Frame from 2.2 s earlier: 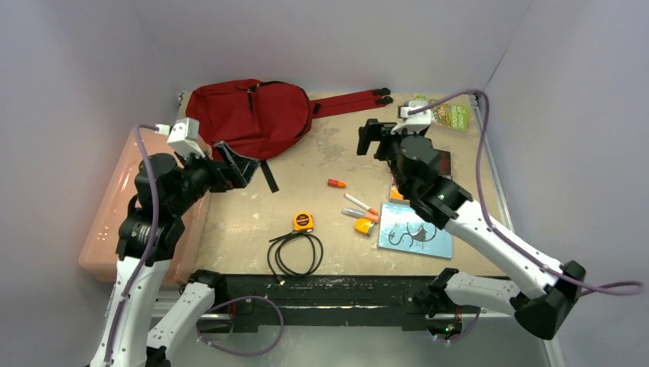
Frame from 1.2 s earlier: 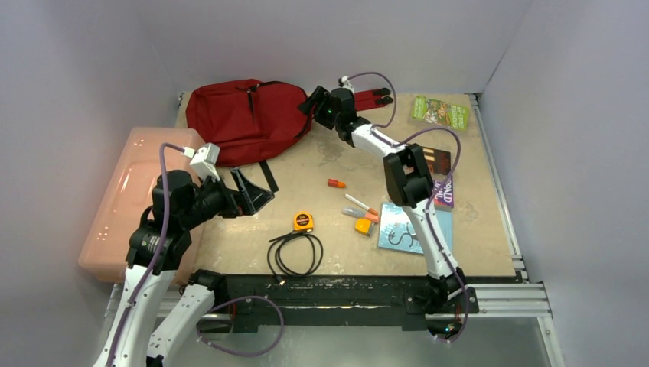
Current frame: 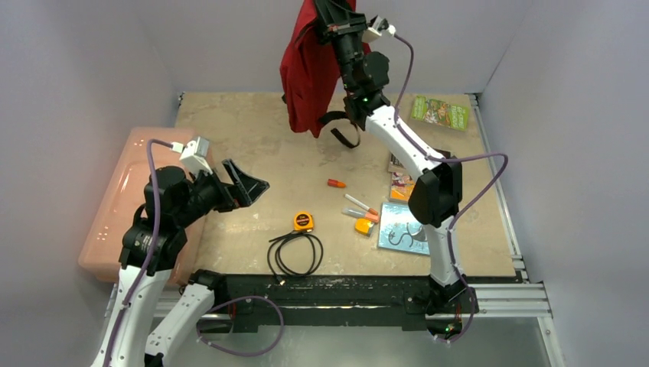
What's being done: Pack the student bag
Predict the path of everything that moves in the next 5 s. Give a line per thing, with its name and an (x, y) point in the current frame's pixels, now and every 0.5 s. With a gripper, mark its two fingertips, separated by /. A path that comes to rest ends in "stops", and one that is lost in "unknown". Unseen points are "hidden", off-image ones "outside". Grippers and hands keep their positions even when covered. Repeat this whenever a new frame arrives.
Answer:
red backpack: (313, 66) (311, 110) (312, 116) (309, 126) (287, 119) (265, 112) (269, 150) (269, 165) (270, 169) stops
short orange marker: (336, 183) (336, 183) (340, 184) (352, 188) stops
robot's left gripper: (243, 187)/(268, 183) (247, 178)/(271, 172) (245, 70)/(273, 60) (277, 81)/(303, 72) (283, 70)/(284, 70) (259, 36)/(261, 37) (304, 156)/(305, 157) (287, 183)/(302, 196) (290, 177)/(308, 178) (279, 169)/(300, 161) (287, 166)/(290, 165)
robot's right gripper: outside (295, 68)/(295, 69) (292, 82)/(292, 82) (289, 104)/(290, 104) (286, 110)/(300, 114) (313, 112)/(333, 115) (329, 136)/(347, 143) (318, 161)/(332, 168) (315, 184)/(315, 184) (316, 188)/(317, 188) (317, 163)/(321, 161)

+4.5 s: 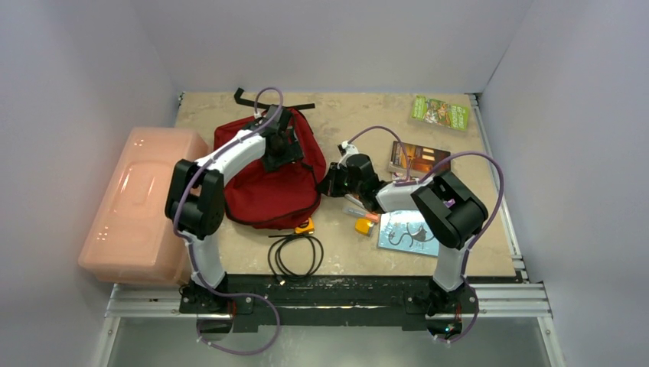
red backpack: (270, 169) (272, 171) (273, 171) (274, 171) (274, 171) (273, 171) (274, 166) (279, 163) (283, 162) (284, 162) (286, 157)
robot's left gripper: (279, 169)/(299, 161) (287, 165)/(289, 164) (288, 162)/(290, 161) (289, 161)/(291, 160) (290, 160)/(292, 159) (289, 160)/(291, 158) (286, 151)/(288, 149) (280, 152)/(293, 142) (309, 152)/(330, 150) (321, 174)/(330, 173) (325, 149)/(327, 149)
robot's right gripper: (317, 187)/(317, 187) (315, 158)/(319, 155) (304, 160)/(310, 153) (305, 167)/(310, 160) (307, 167)/(312, 161) (315, 167)/(315, 167) (320, 176)/(320, 176) (321, 186)/(321, 186) (322, 180)/(322, 180) stops

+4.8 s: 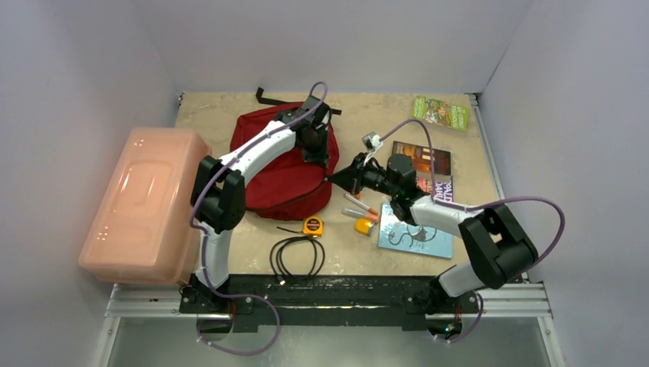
red backpack: (284, 160) (290, 149) (291, 127) (288, 139) (285, 149) (286, 156) (287, 159) (287, 161) (287, 161) (290, 152) (282, 142)
robot's left gripper: (325, 165)/(326, 165) (325, 127)/(326, 127) (300, 95)/(302, 95) (307, 111)/(308, 111) (315, 123)/(317, 123) (290, 174)/(307, 179) (306, 183)/(312, 184) (307, 185)/(309, 185) (304, 186)/(305, 186) (276, 202)/(277, 202) (250, 188)/(252, 188)
robot's right gripper: (328, 178)/(328, 178) (305, 191)/(305, 191) (307, 209)/(307, 209) (315, 151)/(331, 148) (308, 163)/(310, 163) (310, 172)/(310, 172) (310, 173)/(310, 173) (310, 175)/(310, 175) (312, 175)/(312, 175) (330, 158)/(330, 158) (328, 142)/(328, 142)

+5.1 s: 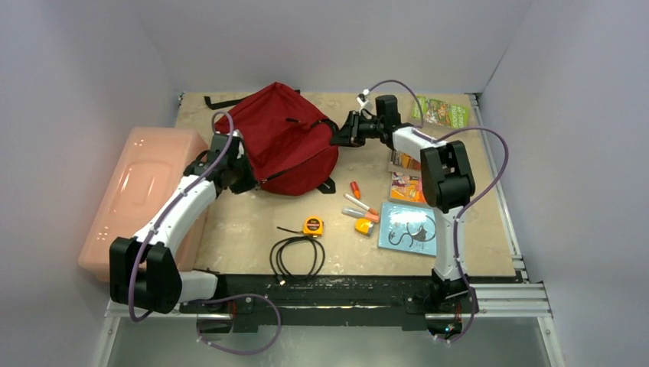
red backpack: (280, 139) (286, 145) (288, 147) (290, 148) (288, 150) stops
robot's left gripper: (256, 186)/(258, 186) (292, 187)/(293, 187) (295, 190)/(296, 190) (266, 189)/(267, 189) (252, 188)/(274, 182) (305, 150)/(328, 152) (363, 152)/(384, 152) (375, 158)/(396, 147) (385, 169)/(402, 155) (390, 173)/(404, 157) (392, 163)/(396, 158)
robot's right gripper: (331, 142)/(334, 144) (322, 152)/(338, 164) (318, 174)/(318, 174) (318, 177)/(319, 177) (322, 172)/(340, 178) (399, 144)/(421, 158) (431, 131)/(449, 148) (431, 129)/(452, 144) (425, 144)/(444, 158) stops

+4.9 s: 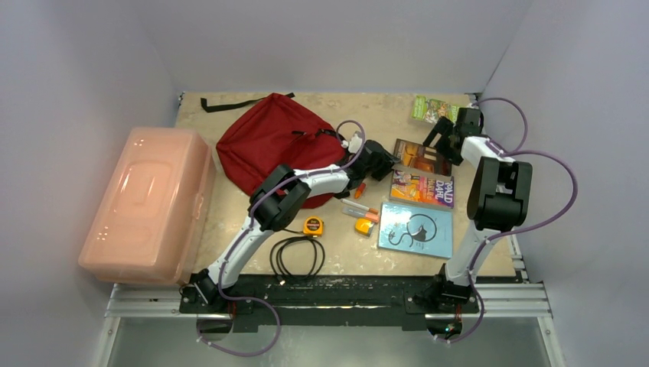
brown paperback book: (422, 159) (416, 151) (380, 142) (352, 140) (330, 143) (338, 128) (343, 121) (349, 116) (396, 111) (413, 143) (400, 147)
robot's left gripper: (391, 167)/(398, 159) (388, 149)/(389, 148) (361, 111)/(363, 110) (319, 116)/(321, 117) (301, 124)/(302, 124) (300, 111)/(300, 111) (296, 109)/(296, 108) (288, 120)/(291, 114) (262, 169)/(285, 160) (301, 169)/(322, 176) (312, 170)/(326, 176)
robot's right gripper: (425, 145)/(445, 158) (428, 129)/(452, 142) (404, 121)/(426, 127) (368, 121)/(379, 116) (345, 154)/(342, 151) (338, 151)/(331, 153) (349, 140)/(342, 141) (351, 136)/(350, 136) (395, 122)/(397, 123) (411, 155)/(413, 156) (403, 157)/(406, 158)

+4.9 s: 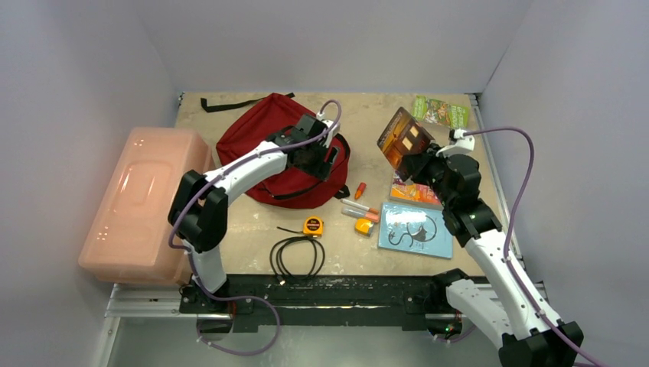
red backpack: (284, 151) (285, 153) (287, 157) (291, 164) (290, 162) (287, 155) stops
brown paperback book: (407, 143) (382, 157) (355, 167) (325, 170) (308, 163) hidden hidden hidden hidden hidden (298, 161)
robot's left gripper: (309, 168)/(327, 177) (316, 170)/(317, 171) (304, 150)/(306, 150) (293, 137)/(295, 138) (304, 138)/(306, 139) (309, 145)/(311, 146) (308, 150)/(310, 151) (301, 149)/(302, 149) stops
robot's right gripper: (405, 156)/(408, 157) (388, 165)/(390, 165) (358, 181)/(360, 182) (333, 172)/(333, 174) (304, 154)/(304, 156) (299, 144)/(299, 147) (286, 144)/(290, 151) (290, 156)/(299, 166) (290, 154)/(292, 157) (300, 155)/(310, 161) (327, 164)/(344, 166)

